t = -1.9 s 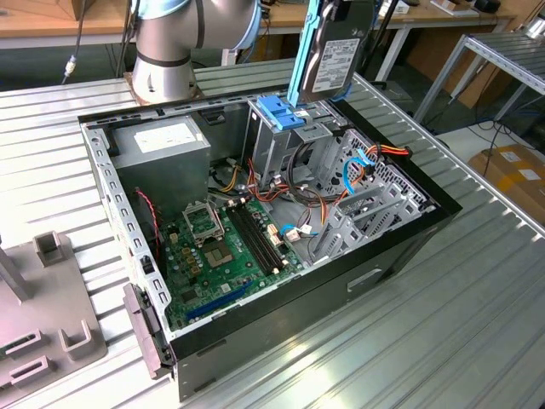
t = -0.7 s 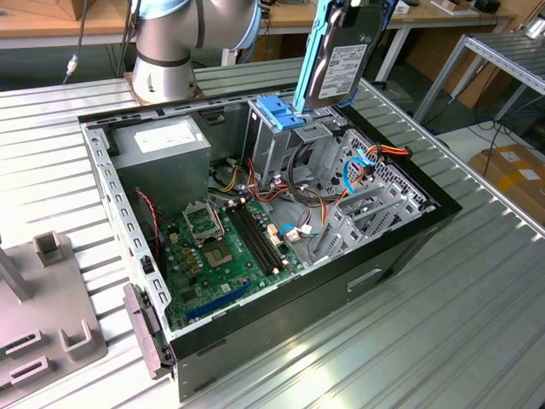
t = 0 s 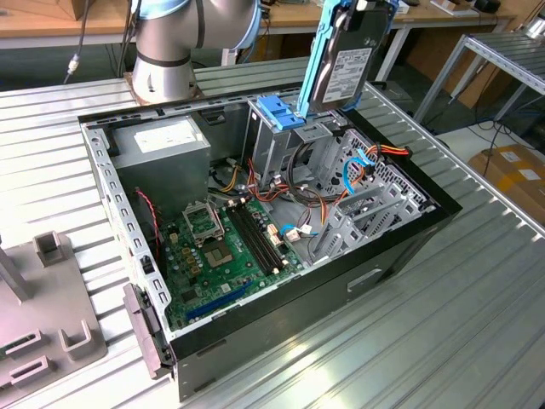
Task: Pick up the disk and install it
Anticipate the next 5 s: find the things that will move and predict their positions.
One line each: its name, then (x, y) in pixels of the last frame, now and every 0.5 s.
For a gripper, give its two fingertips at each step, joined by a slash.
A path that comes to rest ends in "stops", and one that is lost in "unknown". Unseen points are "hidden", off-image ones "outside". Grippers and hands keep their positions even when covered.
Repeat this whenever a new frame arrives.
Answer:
hard disk in blue caddy: (348, 53) (350, 54) (351, 56) (352, 56) (354, 58) (356, 61) (359, 64) (363, 67) (366, 69) (369, 73) (372, 75)
gripper: (335, 18)/(350, 29) (337, 20)/(352, 30) (338, 20)/(352, 31) (338, 21)/(353, 31) (339, 21)/(354, 32) (342, 24)/(357, 34) (347, 27)/(362, 38) (351, 30)/(366, 41) (354, 33)/(370, 44) (357, 35)/(373, 47) (360, 37)/(376, 49)

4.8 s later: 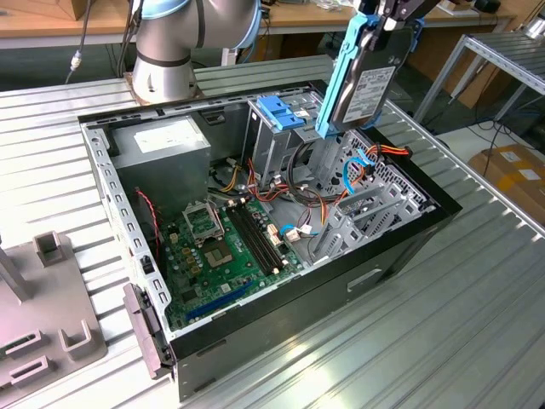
hard disk in blue caddy: (371, 74) (374, 77) (379, 82) (387, 90) (395, 99) (400, 104) (403, 108) (406, 112) (405, 116) (404, 121) (404, 125)
gripper: (359, 37)/(375, 48) (362, 39)/(378, 50) (366, 41)/(382, 53) (380, 52)/(397, 65) (391, 60)/(409, 74) (399, 66)/(418, 80) (404, 70)/(423, 84) (404, 70)/(423, 84) (403, 71)/(423, 85) (402, 70)/(421, 84) (402, 77)/(421, 91)

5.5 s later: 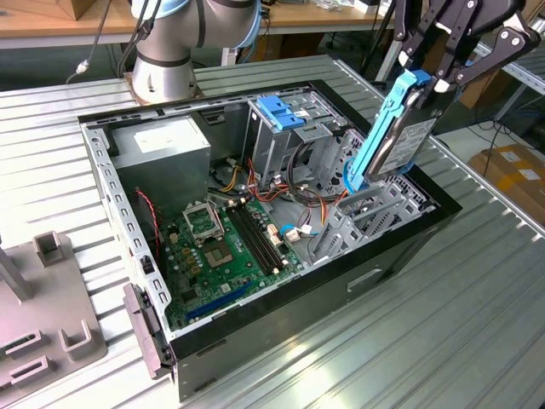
hard disk in blue caddy: (403, 130) (400, 137) (398, 142) (398, 142) (398, 142) (398, 142) (398, 142) (397, 144) (396, 146) (394, 150) (393, 152)
gripper: (402, 89)/(421, 104) (400, 99)/(418, 114) (399, 103)/(416, 117) (399, 103)/(416, 118) (398, 104)/(416, 118) (398, 104)/(416, 119) (398, 104)/(416, 119) (397, 105)/(415, 120) (396, 107)/(414, 122) (394, 112)/(411, 127) (393, 114)/(409, 129)

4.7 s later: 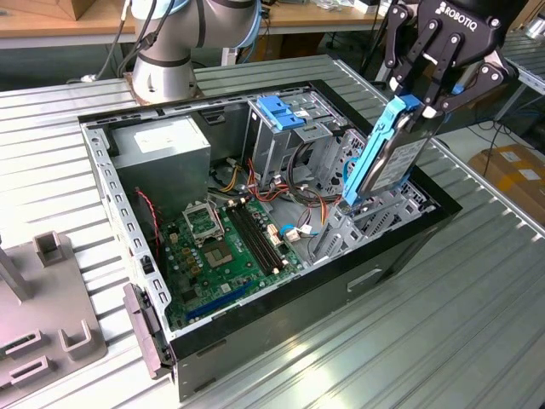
hard disk in blue caddy: (393, 151) (392, 154) (391, 156) (391, 157) (390, 157) (389, 159) stops
gripper: (394, 112)/(411, 127) (393, 115)/(410, 129) (392, 117)/(409, 132) (391, 119)/(408, 134) (391, 119)/(408, 134) (390, 121)/(406, 136) stops

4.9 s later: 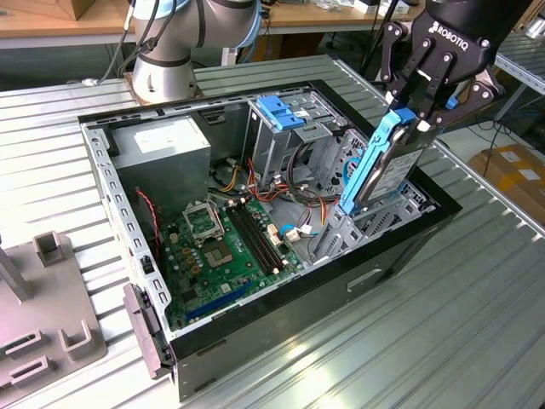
hard disk in blue caddy: (388, 161) (388, 162) (386, 167) (383, 173) (379, 181) (374, 189) (370, 198) (366, 204) (361, 211) (357, 217) (353, 224)
gripper: (390, 124)/(406, 139) (390, 125)/(407, 140) (391, 128)/(407, 143) (387, 138)/(403, 152) (383, 147)/(398, 161) (378, 157)/(393, 171) (373, 166)/(388, 180) (373, 166)/(387, 180) (367, 156)/(397, 186) (365, 152)/(401, 188) (366, 152)/(402, 188)

